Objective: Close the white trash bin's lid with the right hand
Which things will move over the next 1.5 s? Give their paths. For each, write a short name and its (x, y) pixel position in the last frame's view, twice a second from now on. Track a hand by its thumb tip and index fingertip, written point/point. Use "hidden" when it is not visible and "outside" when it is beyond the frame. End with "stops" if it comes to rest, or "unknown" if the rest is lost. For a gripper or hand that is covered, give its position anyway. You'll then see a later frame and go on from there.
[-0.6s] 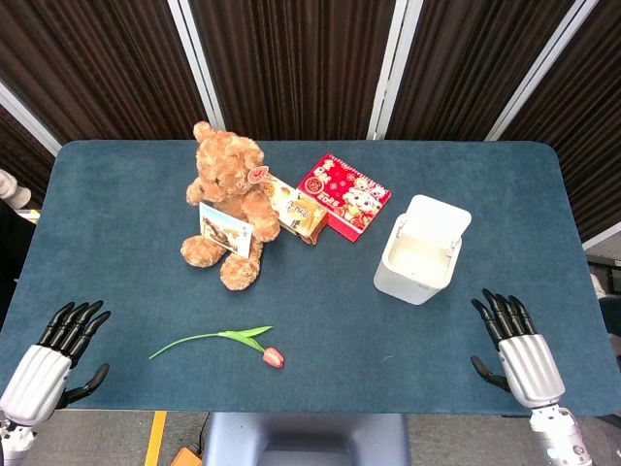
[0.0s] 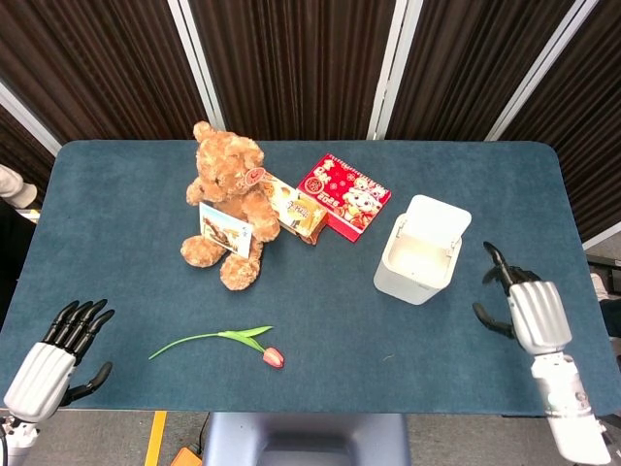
right robot hand: (475, 305)/(486, 244) (485, 230)/(473, 202) (455, 241)/(439, 219) (447, 277)/(429, 254)

